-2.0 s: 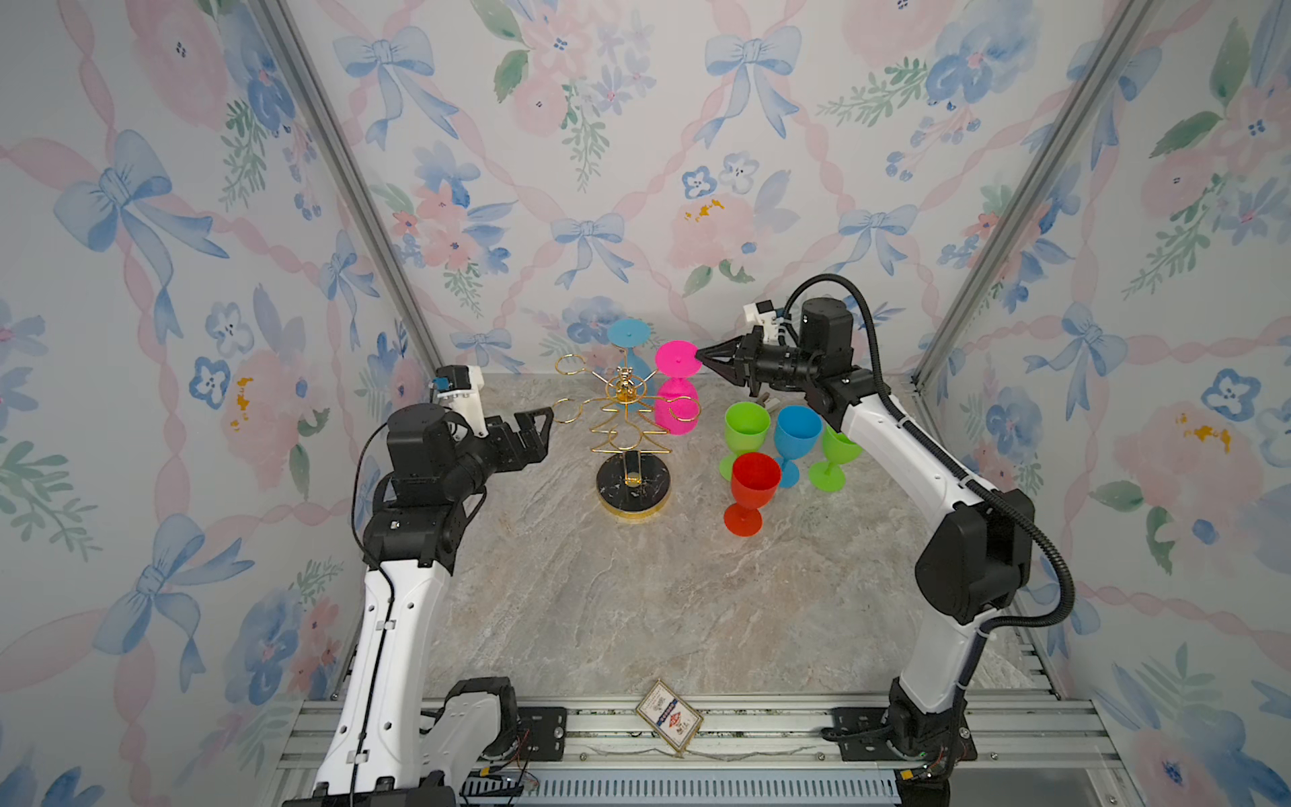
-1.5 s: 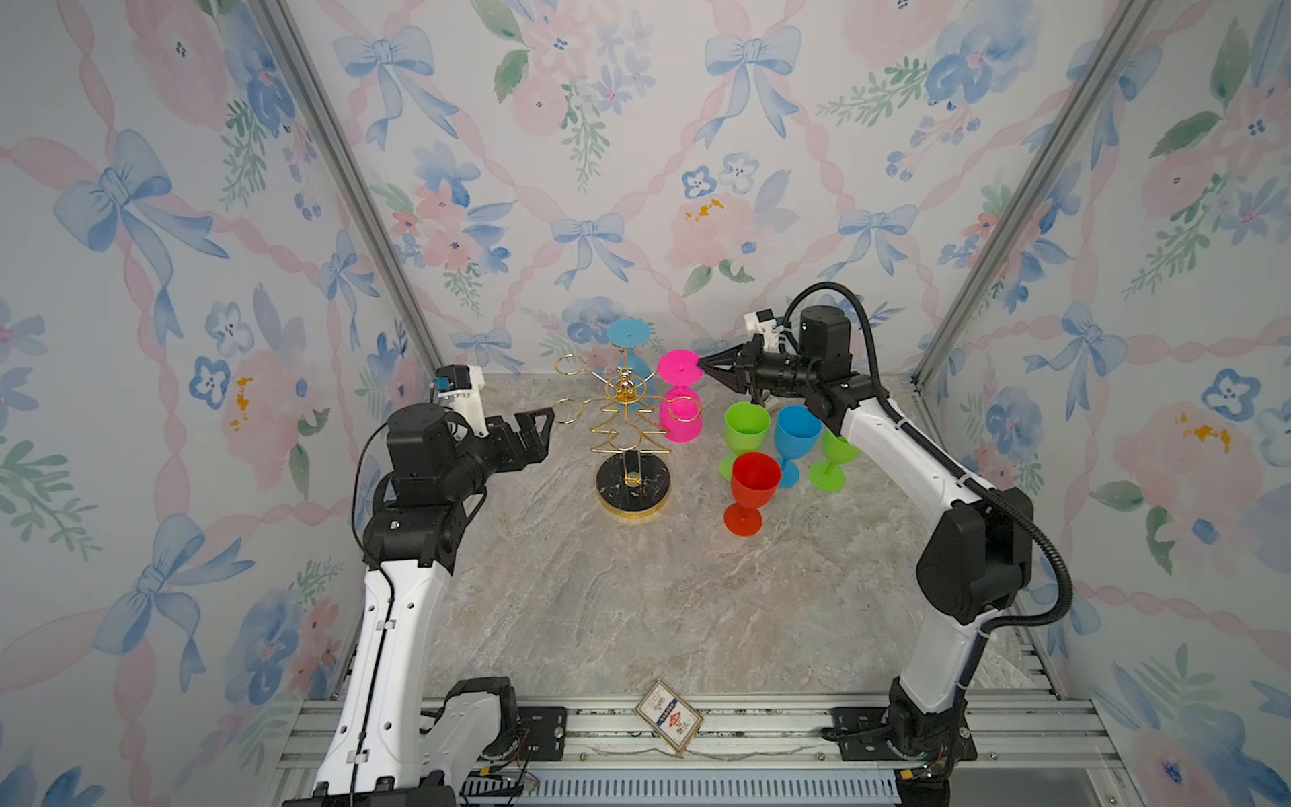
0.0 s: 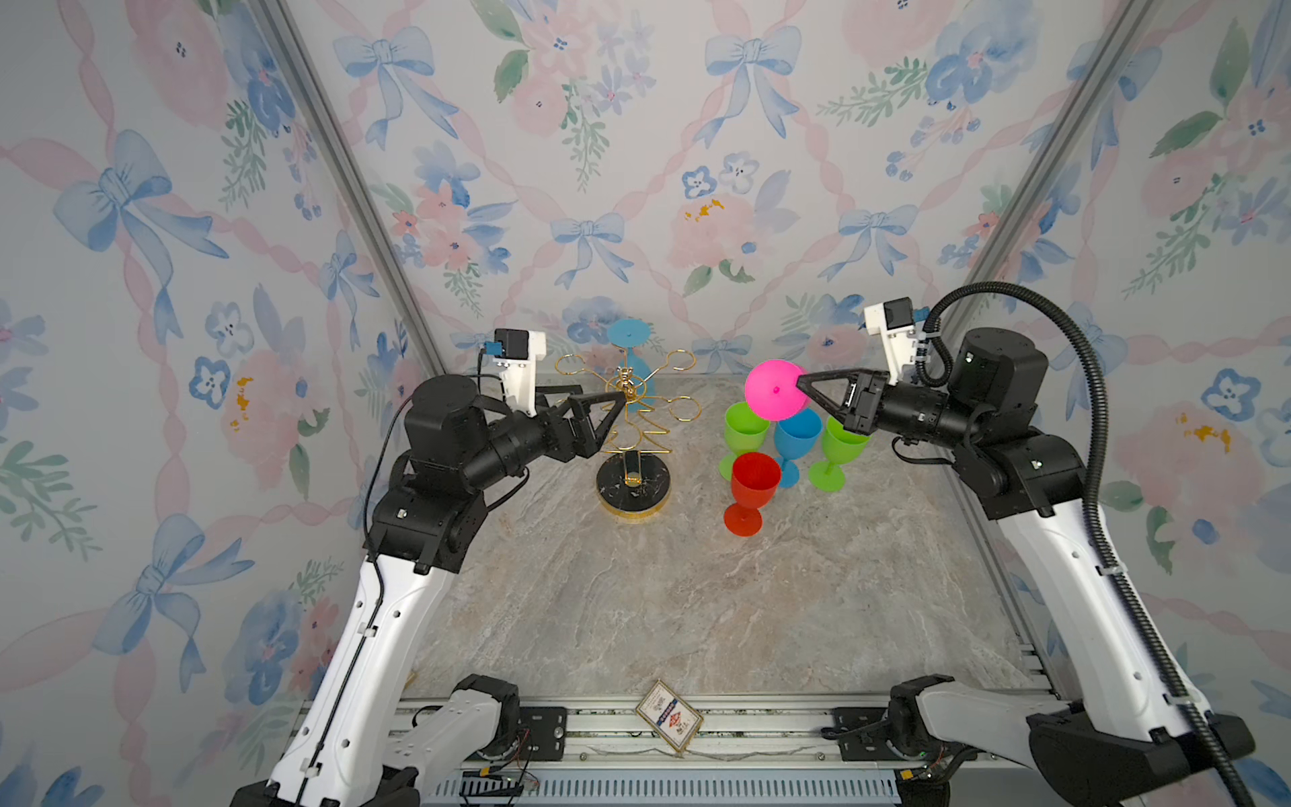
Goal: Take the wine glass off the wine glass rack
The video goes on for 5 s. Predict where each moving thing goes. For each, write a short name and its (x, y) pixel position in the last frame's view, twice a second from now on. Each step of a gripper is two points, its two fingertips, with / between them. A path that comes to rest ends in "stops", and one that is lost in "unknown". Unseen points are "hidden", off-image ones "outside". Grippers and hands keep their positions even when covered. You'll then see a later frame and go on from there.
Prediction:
pink wine glass: (777, 389) (770, 408) (765, 416) (750, 420) (747, 421) (743, 422) (747, 424) (744, 422) (731, 417) (744, 429) (746, 459)
robot's left gripper: (580, 390)/(622, 397) (663, 414)/(695, 430) (709, 429)/(732, 443) (731, 431)/(743, 442) (734, 435)/(742, 442) (738, 438)/(741, 441) (742, 439)/(743, 441) (742, 439)/(743, 440) (720, 448)/(722, 451) (740, 496)/(741, 500) (747, 533)/(748, 537)
robot's right gripper: (798, 381)/(798, 381) (786, 414)/(786, 414) (787, 429)/(787, 429) (778, 432)/(778, 431) (776, 432)/(777, 431) (781, 433)/(781, 432) (785, 434)/(785, 432) (795, 448)/(802, 432) (825, 428)/(846, 422) (830, 413)/(855, 423) (830, 409)/(854, 427)

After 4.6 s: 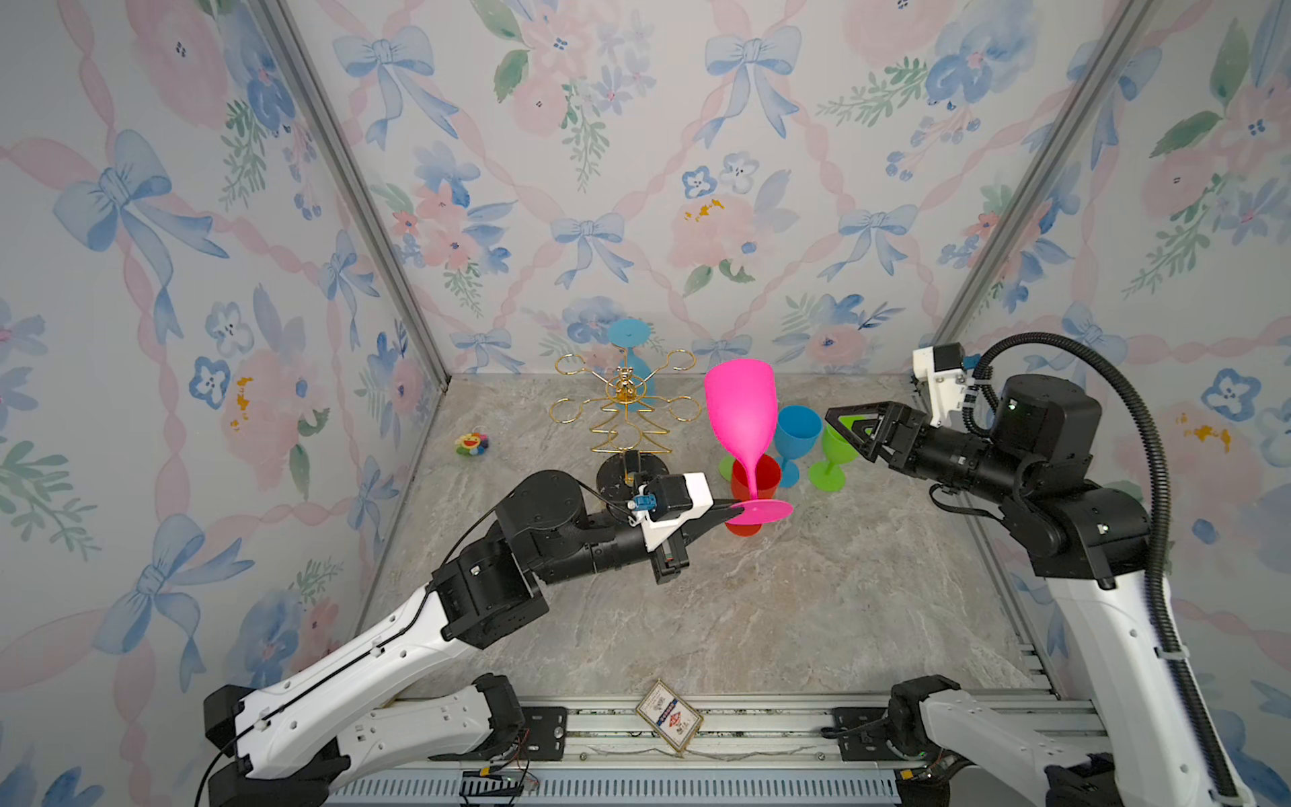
pink wine glass: (746, 432) (746, 466) (722, 489) (713, 506) (715, 513) (716, 514) (716, 514) (716, 514) (718, 511) (738, 518) (785, 543)
robot's left gripper: (738, 503)/(740, 507) (748, 543)/(750, 546) (704, 558)/(704, 560) (691, 565)/(690, 567) (686, 570)/(685, 571) (686, 569)/(685, 570) (688, 569)/(687, 570) (688, 568)/(687, 569) (694, 565)/(684, 575) (700, 559)/(690, 587) (701, 505)/(739, 562)
robot's right gripper: (829, 413)/(854, 425) (826, 414)/(850, 433) (809, 441)/(832, 460) (771, 448)/(794, 461) (757, 465)/(776, 474) (750, 479)/(765, 484) (751, 488)/(760, 491) (754, 493)/(756, 494) (756, 493)/(757, 493) (775, 499)/(776, 499) (819, 524)/(820, 524)

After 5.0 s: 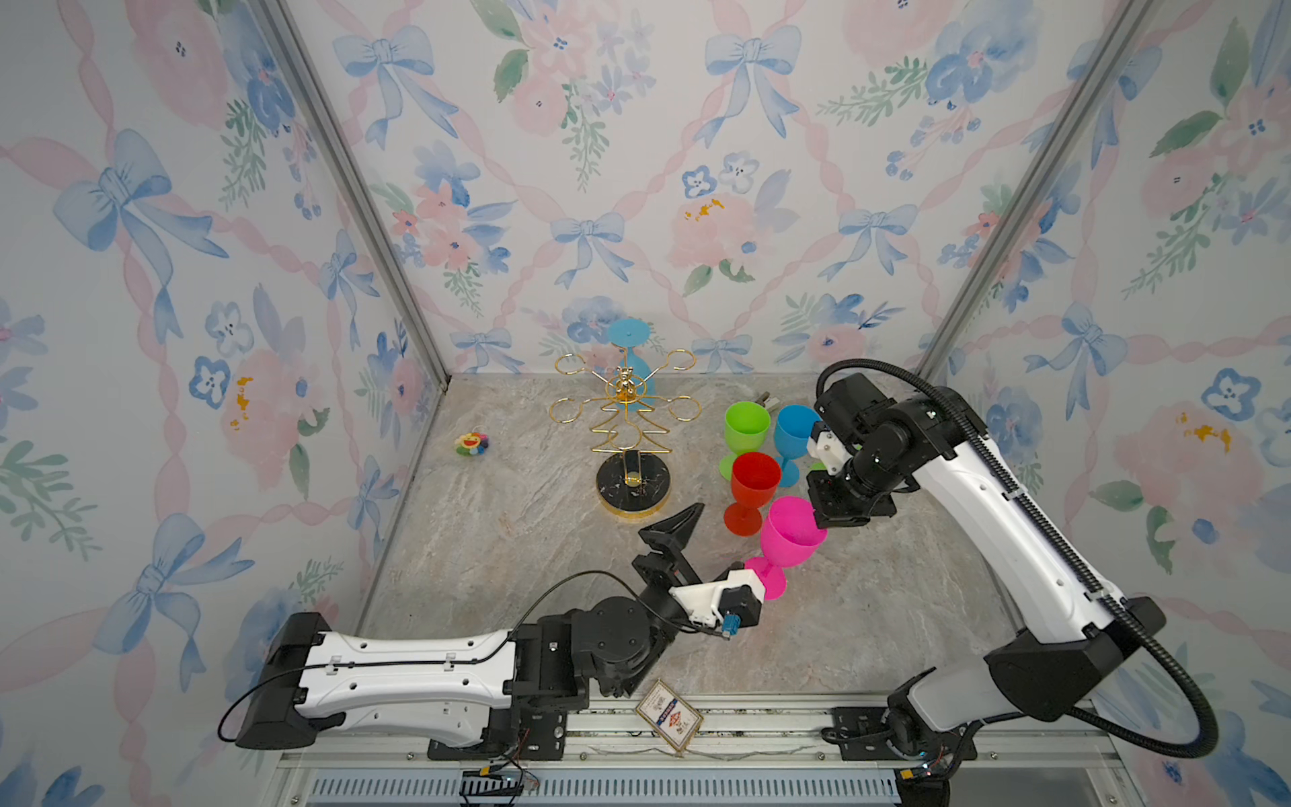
pink wine glass: (785, 543) (806, 517) (817, 495) (808, 489) stops
robot's left gripper: (701, 505)/(739, 562) (654, 448)/(719, 492) (577, 418)/(643, 435) (528, 418)/(594, 425) (523, 422)/(589, 429) (519, 423)/(586, 429) (518, 424)/(585, 429) (525, 425)/(591, 432) (535, 413)/(599, 420) (546, 353)/(595, 351) (579, 333)/(610, 325)
robot's right gripper: (819, 524)/(820, 524) (847, 508)/(848, 508) (849, 485)/(850, 485) (837, 477)/(838, 477) (831, 475)/(832, 475) (828, 476)/(829, 476) (823, 475)/(832, 476) (822, 461)/(847, 463) (828, 444)/(878, 449) (822, 451)/(872, 456) (823, 457)/(872, 461)

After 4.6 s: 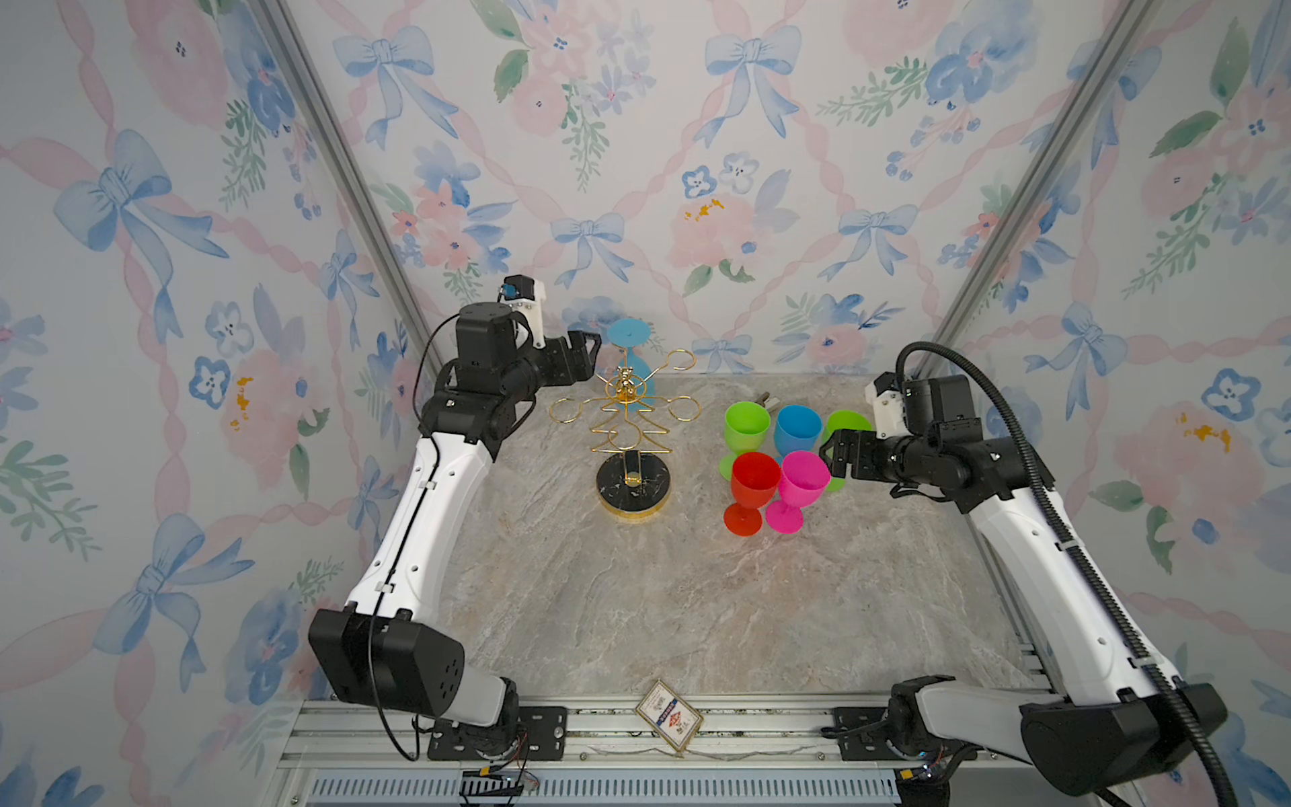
light blue wine glass: (631, 365) (631, 365) (631, 365) (631, 365) (631, 365) (631, 365) (631, 366) (628, 371) (617, 383) stops
robot's left gripper: (554, 344)/(599, 340) (584, 331)/(611, 322) (591, 323)/(613, 313) (548, 330)/(585, 321) (502, 377)/(550, 370) (521, 402)/(562, 398) (532, 433)/(566, 426) (539, 430)/(563, 421) (534, 426)/(550, 418) (540, 435)/(555, 428) (529, 435)/(548, 426)
robot's right gripper: (822, 452)/(871, 456) (823, 459)/(872, 463) (824, 458)/(870, 462) (781, 375)/(804, 380) (716, 326)/(727, 334) (695, 335)/(705, 342) (684, 356)/(693, 362) (681, 358)/(684, 361) stops

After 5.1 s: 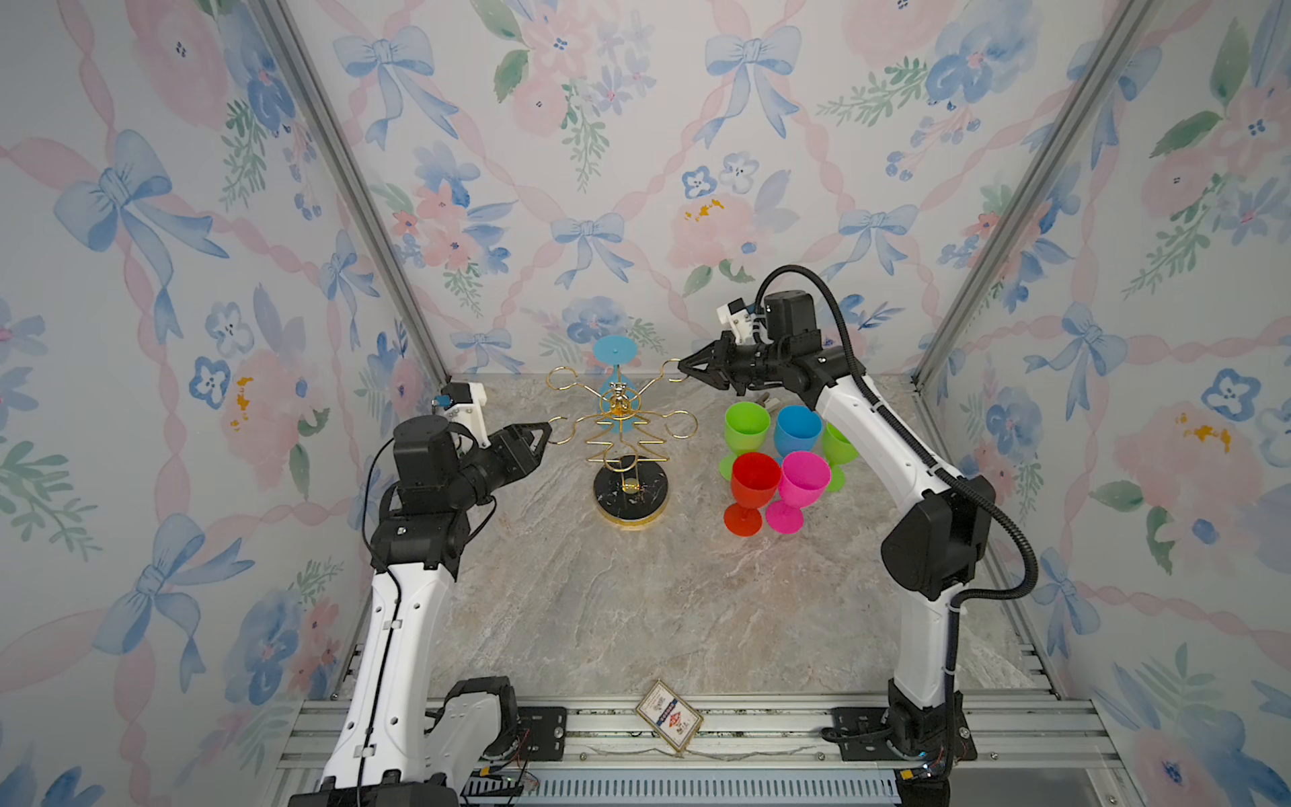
light blue wine glass: (617, 385) (620, 385) (626, 383) (633, 381) (628, 387) (628, 393) (630, 395) (631, 394) (641, 394) stops
robot's left gripper: (530, 436)/(548, 428) (546, 440)/(559, 432) (558, 427)/(562, 424) (547, 422)/(549, 419) (524, 411)/(525, 410) (512, 408)/(513, 406) (509, 399)/(512, 396) (500, 382)/(510, 371) (501, 387)/(511, 377) (500, 391)/(512, 379) (492, 410)/(519, 391)
robot's right gripper: (681, 364)/(682, 366) (682, 364)/(683, 365) (686, 364)/(687, 365) (688, 369)/(689, 371) (676, 382)/(677, 384) (669, 398)/(670, 400) (669, 395)/(670, 397) (671, 384)/(672, 388) (682, 386)/(685, 393) (696, 377)/(706, 395) (704, 345)/(711, 359)

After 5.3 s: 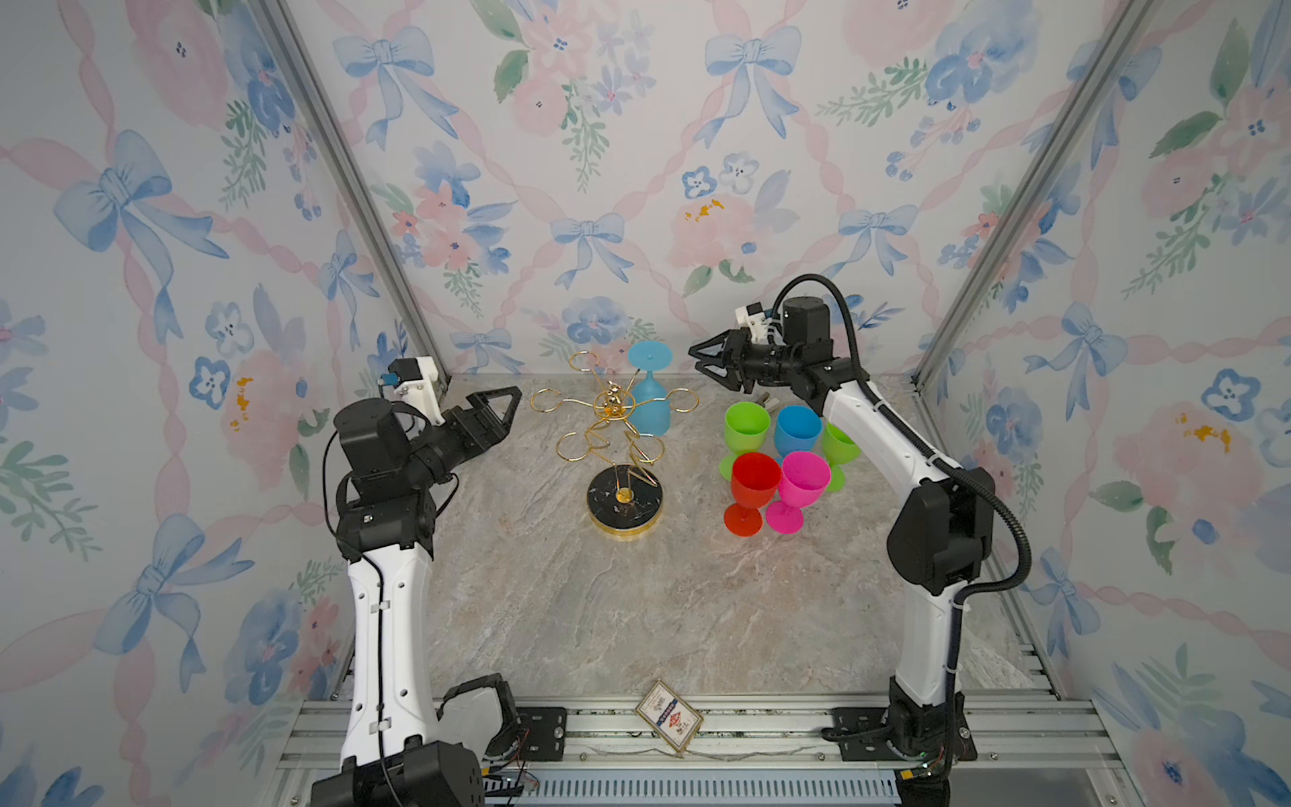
light blue wine glass: (650, 395) (650, 395) (650, 395) (646, 389) (645, 391) (655, 393) (666, 394) (678, 395) (725, 384) (762, 364) (764, 377)
robot's left gripper: (486, 410)/(517, 392) (484, 413)/(517, 396) (483, 413)/(517, 397) (483, 413)/(517, 397) (483, 413)/(517, 397) (483, 413)/(517, 397) (482, 413)/(517, 397) (480, 410)/(516, 394) (489, 400)/(524, 387) (563, 372)/(597, 373) (662, 392)/(688, 408)
robot's right gripper: (689, 351)/(695, 364) (673, 343)/(676, 355) (665, 347)/(667, 356) (664, 348)/(665, 351) (663, 350)/(663, 351) (658, 357)/(658, 357) (672, 353)/(672, 353) (704, 356)/(704, 356) (738, 357)/(738, 357) (779, 359)/(780, 358) (778, 407)/(779, 406)

